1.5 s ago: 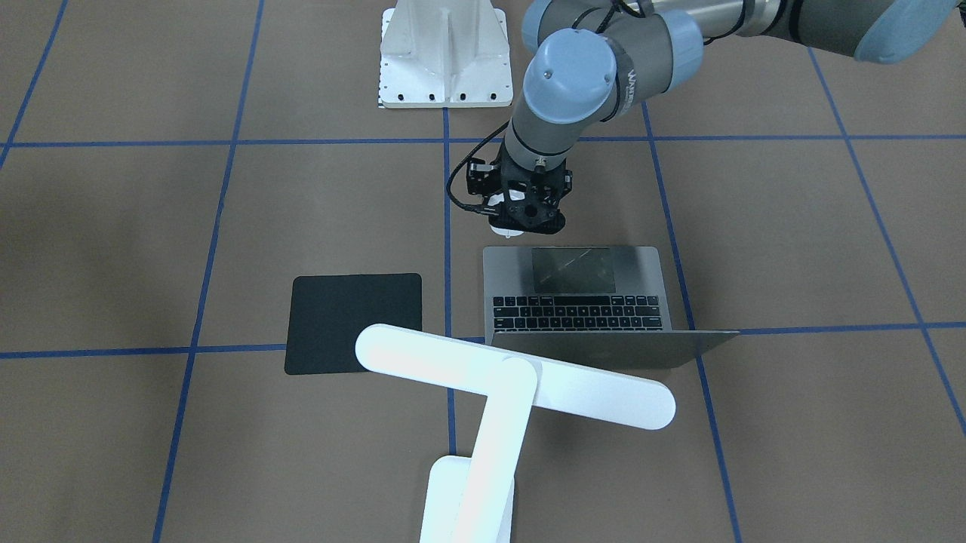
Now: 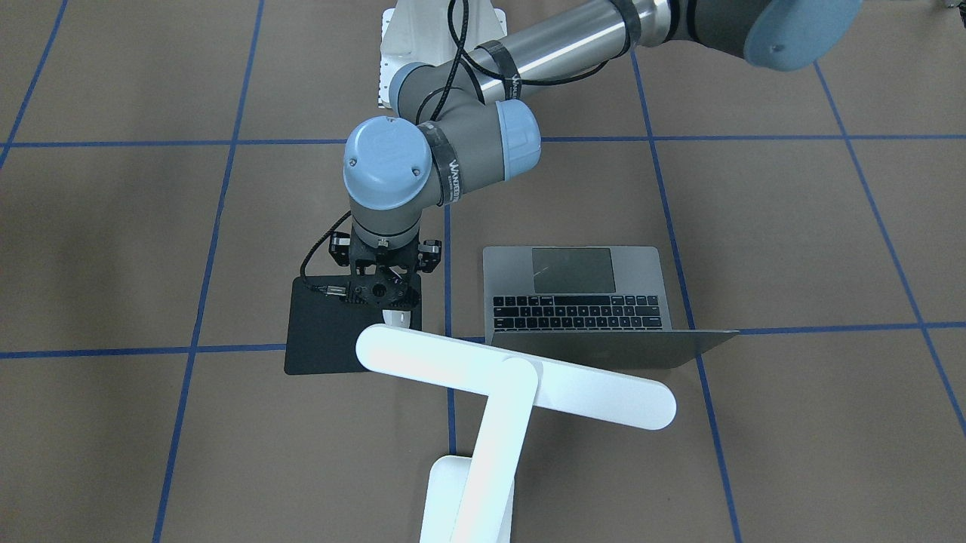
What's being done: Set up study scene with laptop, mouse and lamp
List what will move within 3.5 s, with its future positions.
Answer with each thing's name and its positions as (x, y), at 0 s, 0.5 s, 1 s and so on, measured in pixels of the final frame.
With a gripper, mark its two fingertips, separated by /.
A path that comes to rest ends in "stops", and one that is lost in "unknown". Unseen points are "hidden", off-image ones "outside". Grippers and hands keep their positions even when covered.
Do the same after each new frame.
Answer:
robot's left gripper: (407, 274)/(365, 270) (403, 277)/(359, 273) (442, 261)/(382, 251) (587, 255)/(526, 240) (777, 278)/(714, 257) outside/(907, 259) outside outside/(956, 168)

